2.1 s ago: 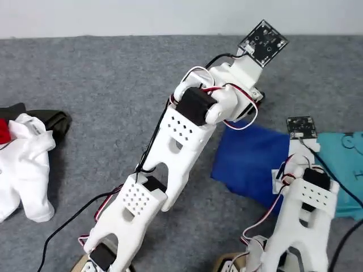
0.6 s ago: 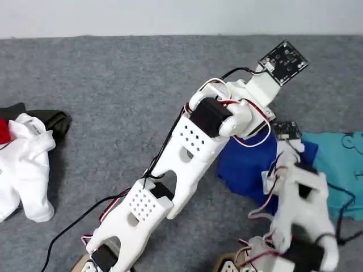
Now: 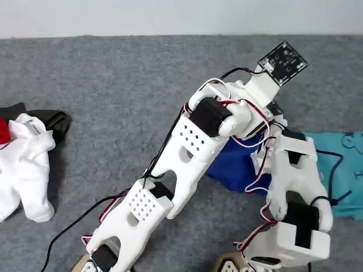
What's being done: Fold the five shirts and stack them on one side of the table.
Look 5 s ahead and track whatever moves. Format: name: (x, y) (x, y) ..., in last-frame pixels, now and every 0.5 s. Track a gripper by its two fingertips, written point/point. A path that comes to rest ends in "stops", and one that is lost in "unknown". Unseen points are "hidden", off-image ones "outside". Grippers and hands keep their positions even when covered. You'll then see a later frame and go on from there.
blue folded shirt: (258, 156) (256, 151) (316, 124) (326, 150) (336, 177) (340, 188) stops
left gripper: (257, 128)/(248, 118) (254, 125)/(246, 116) (258, 128)/(249, 118) (258, 128)/(249, 118) (258, 128)/(249, 118) (243, 120)/(233, 111) (218, 107)/(208, 100) (88, 93)/(73, 91) (33, 130)/(13, 135) (39, 141)/(20, 147) (39, 150)/(25, 155)
right gripper: (263, 169)/(268, 168) (264, 161)/(269, 160) (314, 125)/(319, 127) outside outside outside outside (328, 163)/(348, 168) (309, 167)/(330, 169) (273, 160)/(294, 158) (213, 161)/(229, 150)

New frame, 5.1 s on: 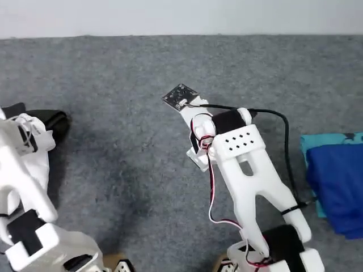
white printed shirt: (24, 168) (27, 169) (30, 169) (31, 169) (31, 169) (31, 169) (33, 168) (81, 145) (145, 139) (188, 132) (199, 135)
left gripper: (39, 152)/(27, 156) (54, 148)/(45, 150) (70, 144)/(64, 144) (63, 144)/(49, 147) (55, 147)/(33, 153) (57, 155)/(37, 160) (65, 146)/(60, 147) (135, 117)/(130, 115) (206, 122)/(203, 118) (256, 116)/(254, 112) (267, 131)/(263, 114)
right gripper: (200, 162)/(214, 149) (212, 158)/(227, 147) (224, 155)/(240, 144) (236, 154)/(252, 144) (244, 154)/(260, 144) (244, 154)/(260, 144) (250, 154)/(266, 145) (302, 160)/(319, 162) (307, 163)/(325, 163) (305, 163)/(323, 163) (302, 164)/(320, 164)

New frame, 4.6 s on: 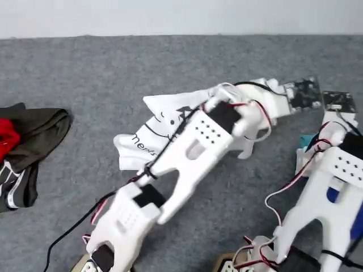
white printed shirt: (191, 130) (201, 137) stops
left gripper: (260, 112)/(258, 108) (269, 135)/(264, 116) (226, 100)/(218, 81) (158, 79)/(145, 66) (143, 78)/(130, 66) (111, 82)/(93, 76) (100, 107)/(79, 106) (123, 152)/(108, 147) (132, 169)/(118, 157) (138, 169)/(119, 151) (130, 167)/(120, 157)
right gripper: (302, 163)/(320, 163) (302, 164)/(320, 164) (279, 172)/(297, 169) (240, 169)/(254, 158) (239, 169)/(253, 157) (232, 165)/(246, 153) (223, 168)/(237, 155) (223, 175)/(237, 162) (230, 179)/(243, 167) stops

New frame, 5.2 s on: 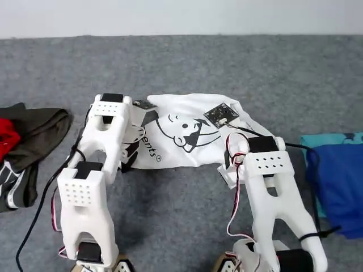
white printed shirt: (201, 137) (203, 136) (204, 135) (197, 133) (186, 129) (185, 118) (186, 123) (190, 150) (193, 155) (195, 146) (199, 146)
left gripper: (126, 167)/(120, 160) (130, 160)/(124, 155) (132, 155)/(128, 151) (129, 147)/(125, 144) (124, 133)/(118, 130) (112, 107)/(106, 104) (90, 98)/(80, 95) (53, 112)/(34, 109) (60, 112)/(42, 109) (95, 102)/(86, 100) (122, 110)/(116, 107)
right gripper: (230, 179)/(243, 167) (232, 179)/(241, 171) (239, 178)/(245, 174) (260, 157)/(266, 155) (275, 129)/(283, 128) (286, 111)/(298, 109) (305, 108)/(319, 107) (336, 129)/(350, 131) (327, 123)/(341, 124) (292, 98)/(304, 96) (273, 103)/(283, 101)

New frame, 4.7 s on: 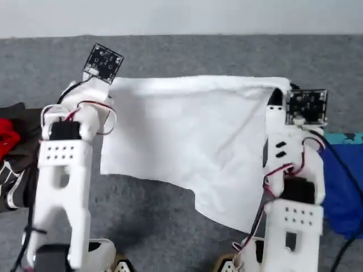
white printed shirt: (196, 143) (201, 148) (207, 154) (208, 155) (208, 156) (207, 157) (206, 158) stops
left gripper: (109, 99)/(103, 96) (130, 118)/(124, 115) (151, 138)/(145, 134) (166, 141)/(155, 134) (172, 140)/(158, 131) (164, 133)/(152, 124) (157, 127)/(146, 118) (150, 127)/(139, 117) (144, 132)/(133, 121) (141, 132)/(131, 122) (141, 133)/(134, 125)
right gripper: (278, 88)/(290, 86) (270, 112)/(279, 110) (261, 136)/(268, 135) (257, 137)/(266, 136) (250, 143)/(261, 140) (240, 154)/(252, 148) (230, 165)/(243, 156) (212, 172)/(224, 160) (189, 176)/(199, 160) (205, 171)/(214, 157) (263, 152)/(278, 147)

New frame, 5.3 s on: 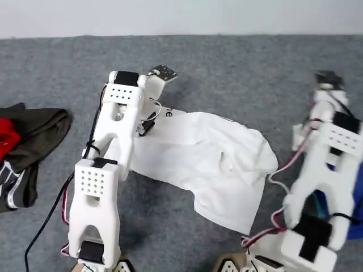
blue folded shirt: (340, 188) (333, 190) stops
white printed shirt: (204, 160) (194, 156) (192, 157) (192, 153) (192, 151) (192, 150) (192, 150) (192, 145) (191, 130) (190, 117) (193, 120)
left gripper: (142, 134)/(136, 128) (110, 110)/(105, 107) (119, 110)/(114, 107) (124, 112)/(119, 109) (125, 112)/(120, 109) (125, 112)/(120, 109) (125, 112)/(120, 109) (125, 107)/(120, 104) (119, 86)/(113, 83) (98, 69)/(90, 67) (70, 84)/(57, 80)
right gripper: (298, 141)/(316, 141) (280, 154)/(297, 155) (237, 153)/(251, 146) (227, 135)/(235, 131) (224, 133)/(232, 129) (219, 136)/(232, 129) (220, 130)/(230, 125) (229, 108)/(236, 105) (247, 73)/(255, 72) (266, 66)/(282, 64) (290, 89)/(320, 89)

